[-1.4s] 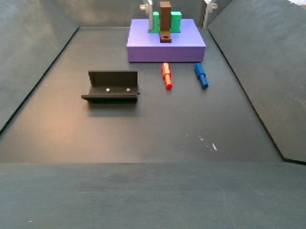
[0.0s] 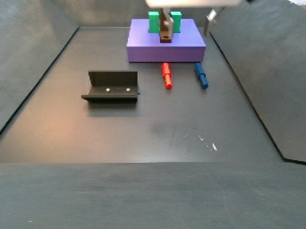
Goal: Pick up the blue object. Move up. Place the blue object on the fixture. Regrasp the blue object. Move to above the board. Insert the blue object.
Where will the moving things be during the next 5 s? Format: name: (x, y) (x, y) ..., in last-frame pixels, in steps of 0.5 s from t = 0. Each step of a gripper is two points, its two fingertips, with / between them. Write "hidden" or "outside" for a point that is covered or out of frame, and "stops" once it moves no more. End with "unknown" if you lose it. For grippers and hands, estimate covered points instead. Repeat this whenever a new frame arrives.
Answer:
blue peg: (201, 76) (201, 76) (201, 76) (201, 76) (201, 76) (201, 76) (201, 76) (200, 75) (199, 75) (200, 75) (203, 66)
gripper: (169, 34)/(202, 34) (180, 47)/(210, 48) (183, 51)/(212, 52) (188, 57)/(217, 57) (183, 65)/(211, 65) (182, 66)/(209, 67) (182, 68)/(210, 69) (190, 69)/(202, 70) (189, 68)/(201, 68) (190, 70)/(202, 70) (189, 66)/(202, 66)

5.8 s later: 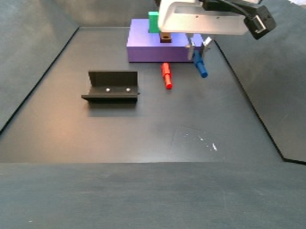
blue peg: (200, 64) (184, 64) (168, 65) (153, 61) (136, 53) (125, 61) (114, 70) (114, 72) (113, 73) stops
gripper: (187, 57)/(201, 58) (172, 55)/(186, 56) (157, 57)/(172, 57) (142, 53)/(158, 53) (127, 41)/(142, 43) (117, 47)/(132, 49) (108, 55)/(123, 58) (107, 57)/(122, 60) (103, 60)/(118, 61) (90, 59)/(125, 61) (85, 46)/(121, 52)

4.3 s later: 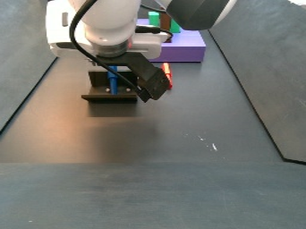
gripper: (95, 62)/(123, 62) (87, 49)/(123, 53) (84, 43)/(120, 51) (80, 39)/(116, 48) (75, 36)/(113, 45) (75, 29)/(113, 37) (77, 28)/(115, 36) (80, 34)/(119, 41) (86, 47)/(123, 50) (87, 51)/(122, 51) (91, 49)/(126, 51)

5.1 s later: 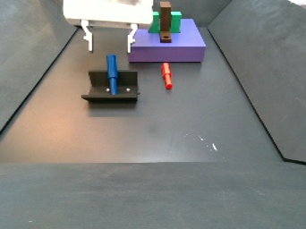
blue peg: (112, 74) (112, 74) (113, 74) (113, 74) (114, 73) (117, 73) (112, 47) (105, 3) hidden hidden hidden
gripper: (91, 51)/(126, 53) (91, 53)/(126, 56) (93, 61)/(128, 63) (105, 63)/(120, 64) (106, 62)/(121, 63) (108, 63)/(124, 63) (102, 41)/(119, 42) outside outside outside outside

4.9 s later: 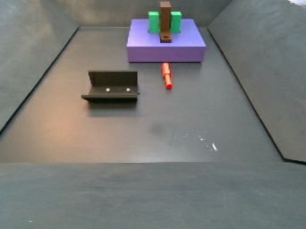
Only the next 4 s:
blue peg: hidden hidden hidden hidden (164, 4) (164, 6) (164, 7) (164, 8) (164, 11)

